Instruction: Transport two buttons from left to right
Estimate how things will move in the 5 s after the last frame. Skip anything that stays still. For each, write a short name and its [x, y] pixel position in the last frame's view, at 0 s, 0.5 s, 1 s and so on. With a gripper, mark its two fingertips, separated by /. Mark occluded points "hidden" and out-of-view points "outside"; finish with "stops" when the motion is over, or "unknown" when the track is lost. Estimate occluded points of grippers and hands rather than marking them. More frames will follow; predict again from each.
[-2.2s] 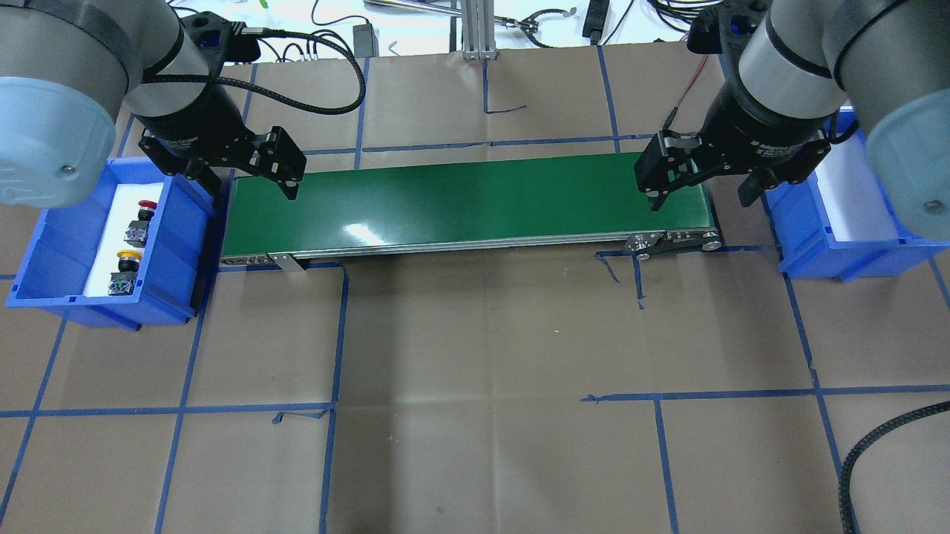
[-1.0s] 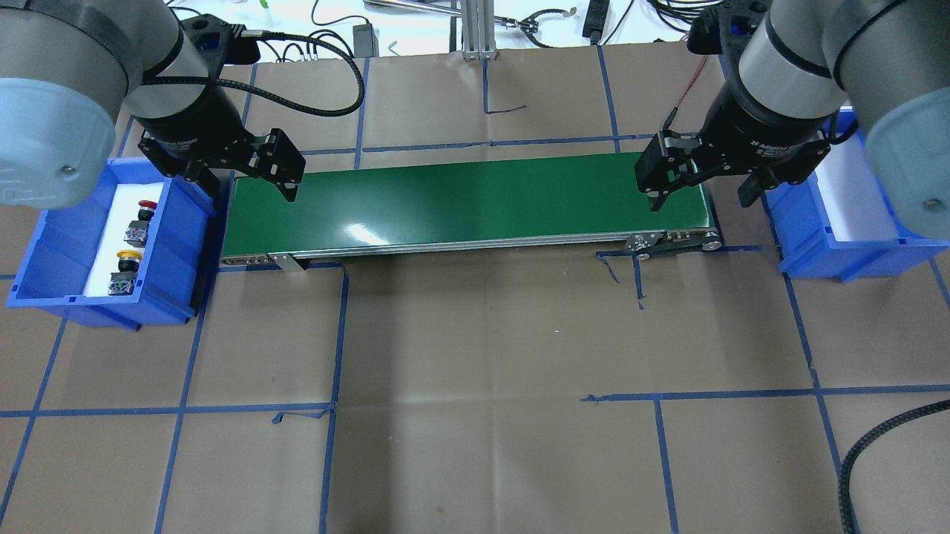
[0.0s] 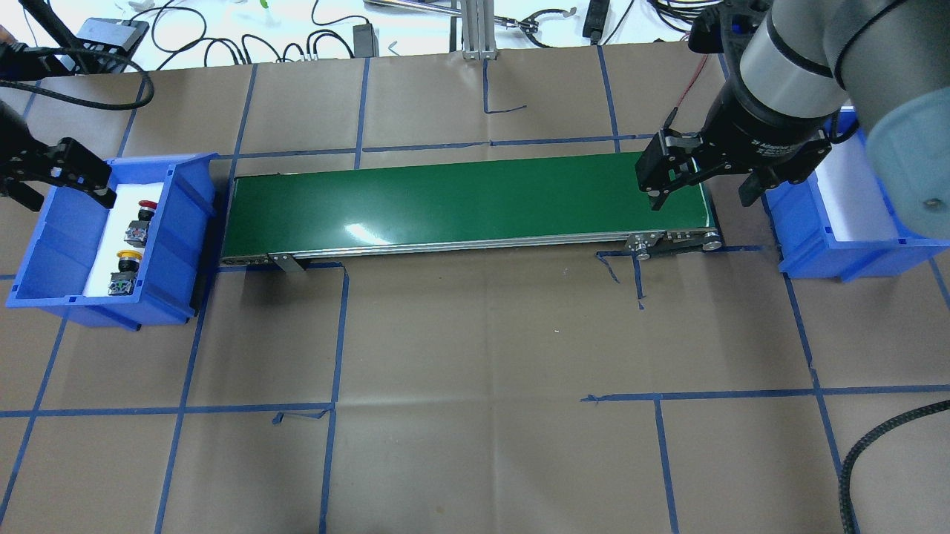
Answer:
yellow push button: [125, 273] [125, 273] [125, 273] [125, 273] [125, 273] [125, 273] [125, 273] [120, 270] [107, 256] [98, 224] [105, 194]
robot's left gripper: [40, 205]/[108, 203] [6, 224]/[69, 223] [42, 248]/[99, 246] [70, 274]/[123, 271] [92, 279]/[143, 276] [100, 276]/[150, 275] [107, 280]/[153, 279] [119, 280]/[141, 278] [95, 261]/[118, 259] [46, 232]/[71, 230] [93, 201]/[120, 199]

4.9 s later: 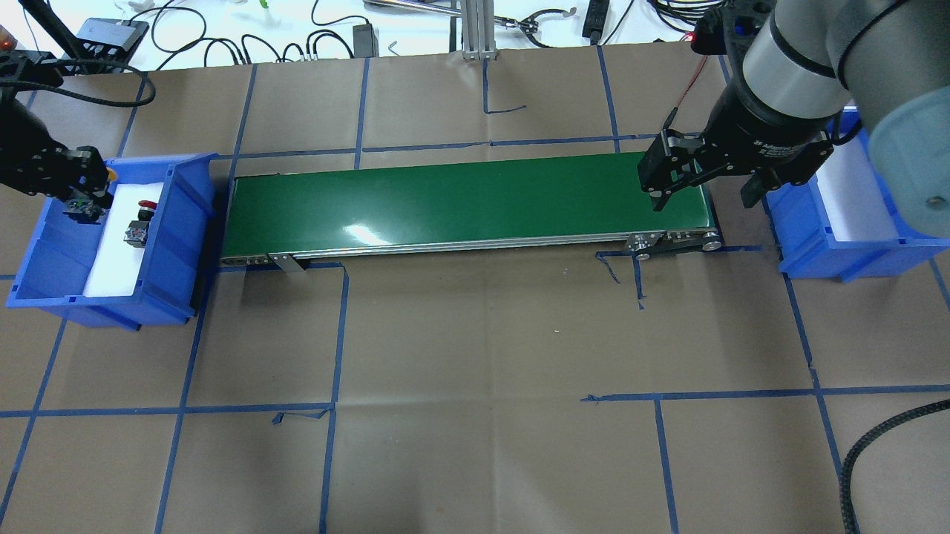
yellow push button: [91, 197] [185, 186] [268, 194] [285, 203] [298, 207] [310, 208] [321, 206] [333, 206] [344, 205] [356, 204] [368, 203]
robot's left gripper: [79, 206]/[106, 204] [190, 189]/[216, 186] [259, 203]/[283, 200] [279, 215]/[301, 212] [268, 207]/[308, 201] [239, 187]/[296, 178] [206, 173]/[270, 164] [135, 167]/[197, 161] [50, 184]/[111, 182] [39, 201]/[96, 199] [75, 211]/[127, 209]

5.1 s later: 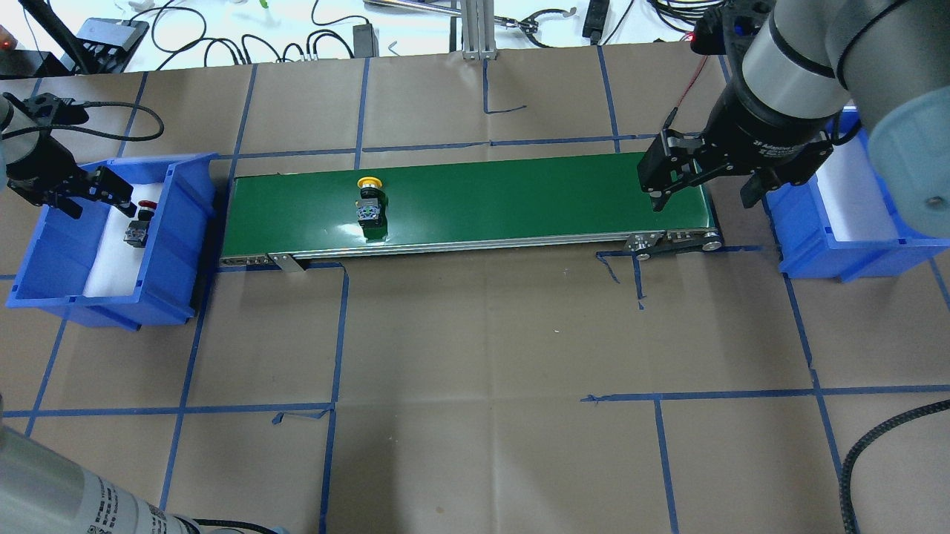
yellow push button: [370, 203] [383, 202] [395, 201] [409, 200] [421, 199] [435, 198] [448, 197] [461, 197] [475, 196] [488, 194] [502, 194]
red push button: [141, 224] [141, 224] [141, 224] [141, 224] [141, 224] [130, 213] [109, 196] [72, 185] [129, 174] [202, 174] [236, 187]
robot's left gripper: [79, 214]/[130, 212] [100, 230]/[149, 228] [111, 234]/[159, 233] [119, 228]/[165, 228] [123, 228]/[161, 228] [128, 224]/[149, 224] [97, 201]/[119, 201] [55, 192]/[81, 192] [113, 179]/[139, 179] [199, 178]/[225, 177] [225, 194]/[250, 193]
robot's right gripper: [658, 202]/[741, 200] [658, 202]/[741, 200] [658, 202]/[741, 200] [658, 202]/[741, 200] [658, 202]/[741, 200] [658, 202]/[741, 199] [658, 202]/[740, 199] [658, 200]/[740, 198] [662, 191]/[745, 186] [660, 183]/[743, 175] [658, 172]/[736, 163]

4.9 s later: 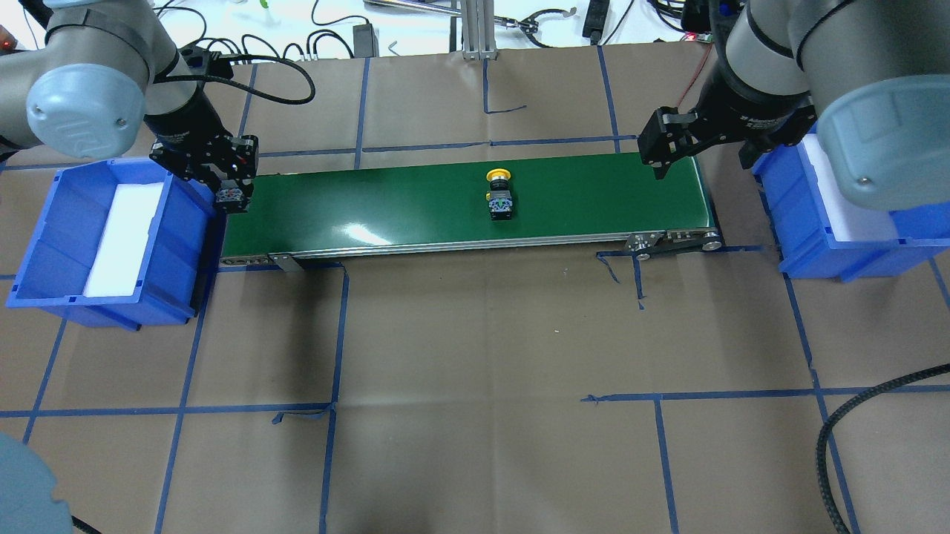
yellow push button: [500, 194] [512, 193] [527, 192] [542, 191] [556, 190] [570, 189] [584, 188] [595, 188] [626, 182] [757, 152] [889, 122]
red push button: [233, 185] [252, 199] [258, 205] [271, 210] [285, 210] [298, 209] [312, 208] [325, 207] [338, 206] [352, 205] [366, 205]
robot's left gripper: [222, 192]/[247, 191] [241, 206]/[264, 206] [249, 214]/[271, 214] [231, 199]/[275, 199] [196, 193]/[257, 192] [199, 224]/[269, 220] [208, 222]/[281, 218] [210, 200]/[283, 195] [214, 193]/[285, 188] stops
robot's right gripper: [661, 171]/[739, 162] [649, 179]/[724, 171] [638, 179]/[707, 172] [617, 154]/[681, 150] [603, 156]/[662, 154] [586, 154]/[643, 155] [572, 178]/[627, 180] [572, 187]/[621, 188] [598, 186]/[622, 186] [687, 138]/[714, 137] [869, 115]/[896, 111]

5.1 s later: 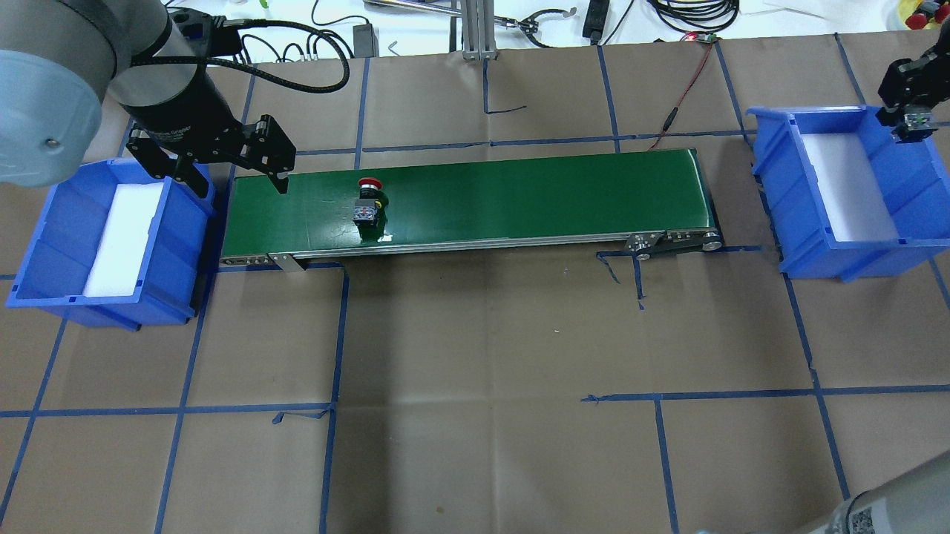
yellow push button: [908, 117] [892, 152] [875, 188] [862, 211] [854, 215] [849, 218] stops
red push button: [368, 205] [381, 204] [394, 202] [407, 201] [421, 201] [434, 200] [447, 199] [460, 198] [473, 197] [486, 195] [500, 194]
robot's right gripper: [882, 118]/[910, 113] [884, 146]/[909, 141] [861, 188]/[885, 182] [842, 220]/[863, 215] [838, 225]/[860, 220] [832, 220]/[878, 209] [868, 167]/[926, 153] [878, 117]/[946, 109] [787, 97]/[863, 88] [673, 112]/[749, 98] [645, 145]/[718, 131]

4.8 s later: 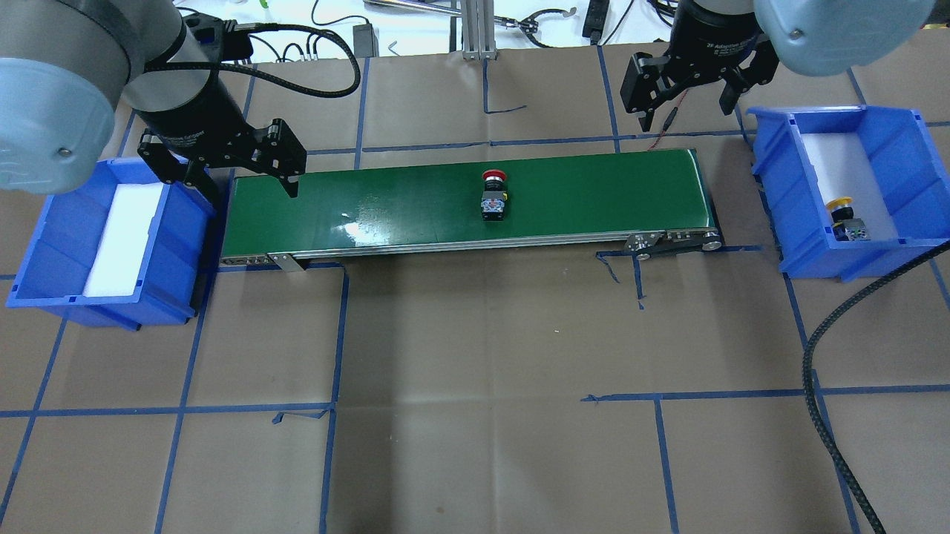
red push button: [494, 194] [508, 194] [520, 193] [533, 193] [546, 191] [559, 191] [572, 190] [586, 189] [597, 187] [622, 160] [757, 101]
robot's right gripper: [649, 125]/[723, 111] [641, 169]/[713, 155] [634, 186]/[703, 176] [625, 181]/[691, 174] [599, 173]/[660, 171] [577, 172]/[634, 174] [561, 179]/[616, 181] [562, 188]/[613, 191] [578, 199]/[609, 199] [611, 166]/[636, 165] [735, 109]/[763, 106]

